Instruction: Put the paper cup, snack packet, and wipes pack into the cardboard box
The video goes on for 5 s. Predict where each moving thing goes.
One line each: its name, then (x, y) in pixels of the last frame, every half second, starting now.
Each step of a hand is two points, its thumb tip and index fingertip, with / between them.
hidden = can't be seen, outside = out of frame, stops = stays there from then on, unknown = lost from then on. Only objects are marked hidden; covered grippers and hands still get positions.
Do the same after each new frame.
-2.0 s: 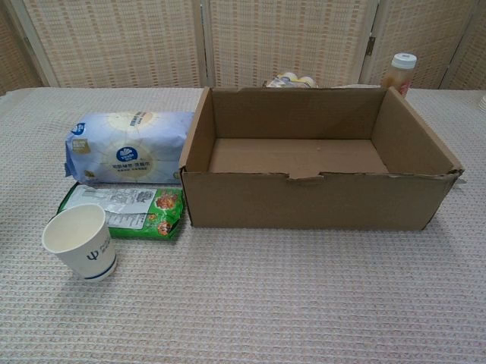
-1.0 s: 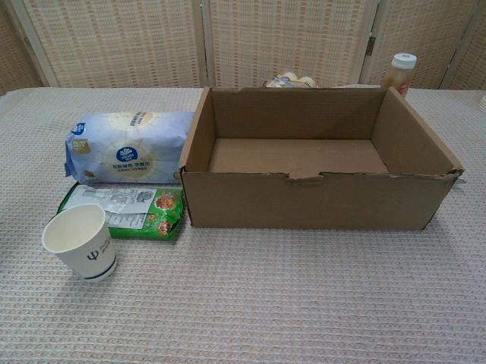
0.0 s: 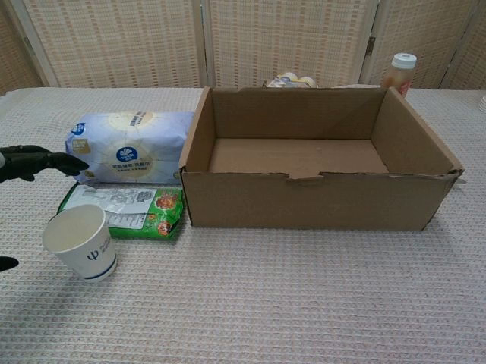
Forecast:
white paper cup: (80, 242) (80, 242) (80, 242) (80, 242) (78, 242) (73, 243) (61, 224) (52, 128) (131, 67) (226, 70) (263, 111)
five-fingered robot hand: (17, 262)/(88, 166) (32, 267)/(102, 179) (44, 272)/(110, 190) (52, 272)/(114, 198) (61, 271)/(113, 212) (63, 268)/(102, 225) (54, 249)/(92, 209) (43, 152)/(87, 115) (125, 86)/(164, 52) (222, 84)/(256, 43) (242, 113)/(285, 47)

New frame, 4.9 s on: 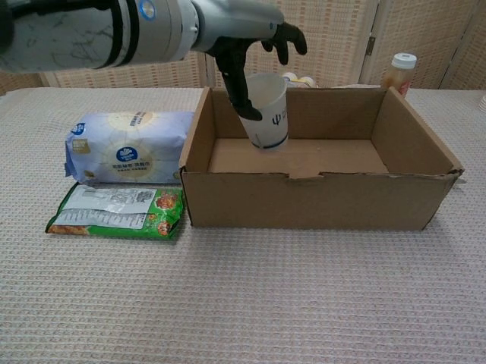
green snack packet: (118, 212) (118, 212) (118, 212) (118, 212) (118, 212) (118, 212) (116, 211) (110, 202) (82, 186) (102, 80) (231, 50)
five-fingered robot hand: (260, 118)/(304, 53) (166, 94)/(210, 23) (73, 138)/(123, 67) (54, 208)/(101, 143) (79, 232)/(124, 170) (86, 232)/(126, 174) (94, 229)/(126, 179) (102, 217)/(112, 184) (71, 200)/(86, 167) (94, 98)/(107, 52) (221, 70)/(229, 21)

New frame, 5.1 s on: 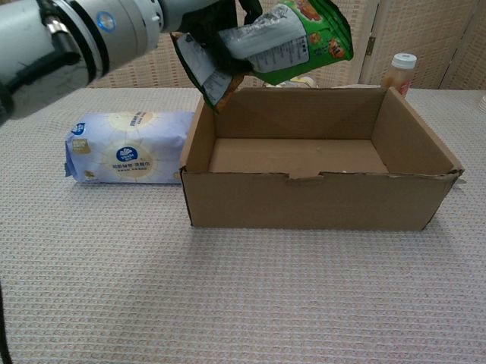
green snack packet: (263, 48) (306, 92) (294, 166) stops
blue wipes pack: (130, 147) (130, 147) (130, 147) (130, 147) (130, 147) (130, 147) (121, 149) (123, 103) (191, 51) (297, 67) (334, 116)
five-fingered robot hand: (251, 68)/(259, 19) (293, 103)/(302, 63) (259, 100)/(287, 12) (137, 130)/(176, 71) (124, 152)/(159, 102) (118, 162)/(149, 114) (109, 158)/(133, 115) (109, 112)/(133, 63) (169, 61)/(194, 6) (265, 75)/(294, 19) (295, 100)/(319, 29)

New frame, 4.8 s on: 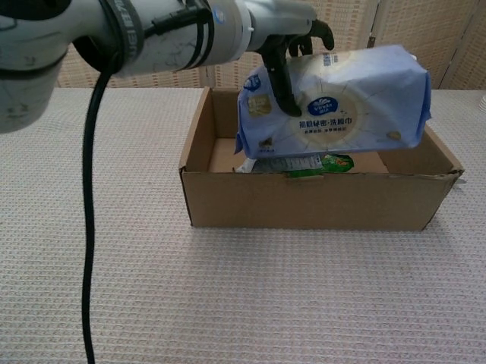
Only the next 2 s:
blue wipes pack: (333, 103) (336, 136) stops
five-fingered robot hand: (299, 115)/(330, 49) (289, 79)/(303, 1) (134, 33)/(154, 0) outside outside

